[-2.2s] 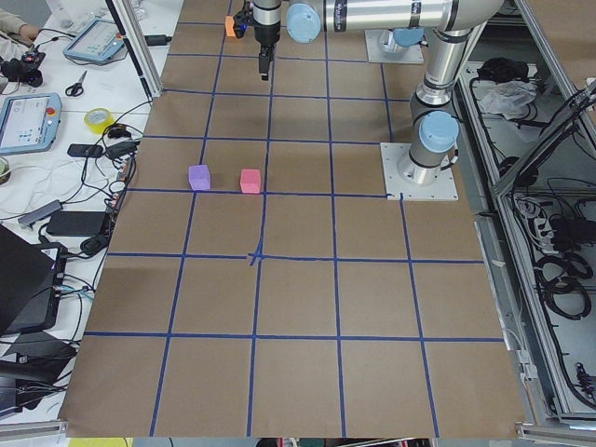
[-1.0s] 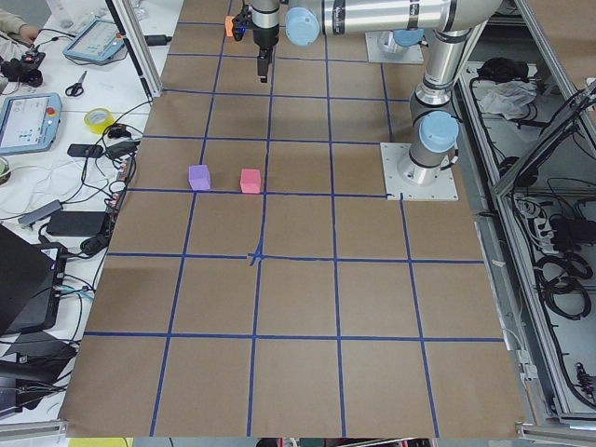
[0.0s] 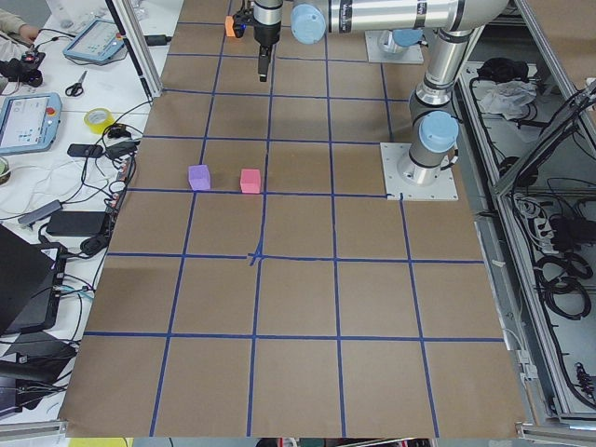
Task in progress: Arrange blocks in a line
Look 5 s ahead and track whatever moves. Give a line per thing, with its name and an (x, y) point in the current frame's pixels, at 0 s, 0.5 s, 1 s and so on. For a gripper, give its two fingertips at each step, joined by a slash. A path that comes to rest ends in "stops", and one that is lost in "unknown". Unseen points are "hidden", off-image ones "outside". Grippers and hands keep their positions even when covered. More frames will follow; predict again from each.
orange block: (233, 26) (233, 26) (233, 26) (233, 26) (233, 26) (233, 26) (233, 26) (233, 26) (231, 31) (228, 36) (225, 48)
robot's right gripper: outside outside outside (235, 17)/(236, 6) (233, 26)/(233, 15) (231, 30)/(231, 19) (232, 34)/(232, 23) (233, 34)/(233, 25) (233, 34)/(233, 27) (231, 36)/(231, 29) (223, 57)/(224, 49)

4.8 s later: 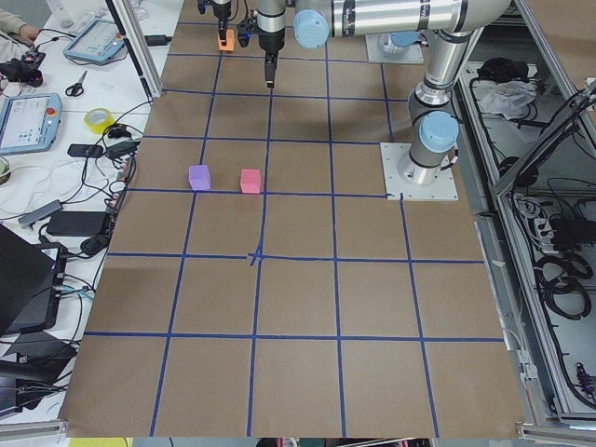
orange block: (226, 40) (222, 63) (219, 84) (219, 87) stops
robot's left gripper: (271, 88)/(273, 69) (271, 88)/(273, 70) (271, 89)/(273, 70) (271, 90)/(273, 71) (270, 90)/(272, 71) (264, 90)/(267, 73) (250, 85)/(251, 67) (233, 81)/(235, 63) (220, 79)/(221, 62) (218, 87)/(218, 71) (221, 95)/(220, 80)
robot's right gripper: (226, 47)/(226, 40) (220, 75)/(223, 67) (216, 91)/(220, 83) (217, 96)/(220, 88) (217, 97)/(222, 84) (221, 64)/(225, 50) (262, 19)/(265, 5) outside outside stops

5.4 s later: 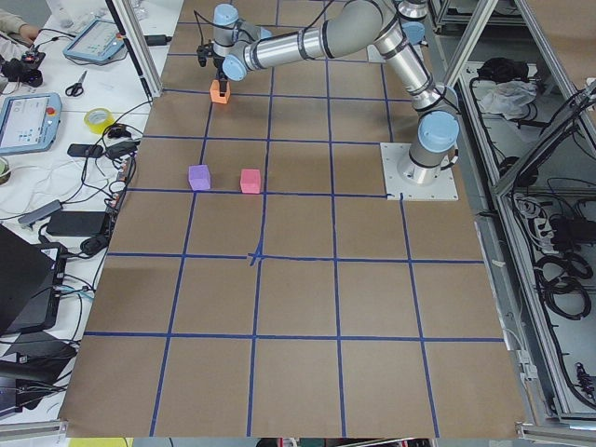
orange block: (220, 91) (220, 91) (220, 91) (219, 92) (216, 93) (214, 95) (214, 111) (214, 131) (215, 152) (216, 163) (217, 173)
robot's left gripper: (222, 98)/(221, 83) (222, 100)/(222, 85) (220, 101)/(221, 86) (220, 101)/(221, 88) (218, 96)/(219, 87) (213, 100)/(213, 91) (211, 117)/(209, 107) (214, 138)/(213, 128) (215, 159)/(215, 148) (212, 175)/(214, 163) (215, 182)/(217, 170)

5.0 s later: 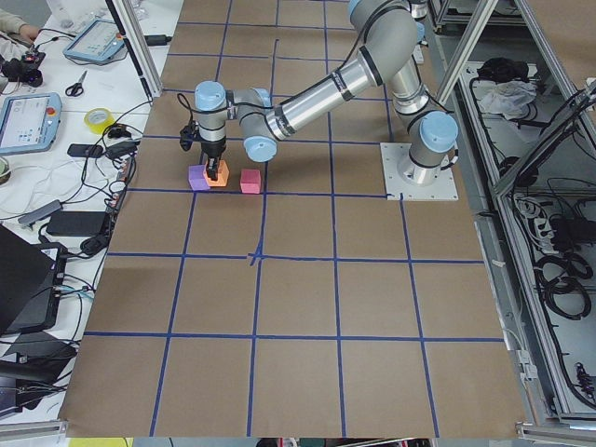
robot's left gripper: (214, 182)/(217, 170) (216, 182)/(218, 170) (214, 184)/(217, 172) (215, 185)/(217, 174) (218, 187)/(220, 176) (219, 188)/(220, 176) (222, 190)/(224, 173) (222, 186)/(225, 167) (230, 162)/(233, 143) (241, 116)/(242, 99) (260, 76)/(259, 60)

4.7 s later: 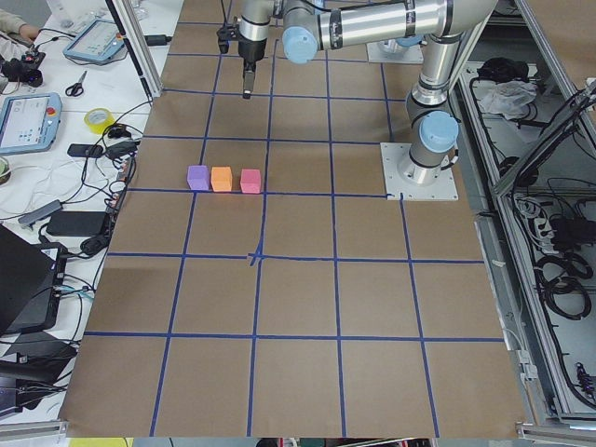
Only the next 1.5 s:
robot's left gripper: (245, 101)/(246, 84) (269, 66)/(268, 50) (278, 58)/(276, 42) (278, 59)/(277, 43)

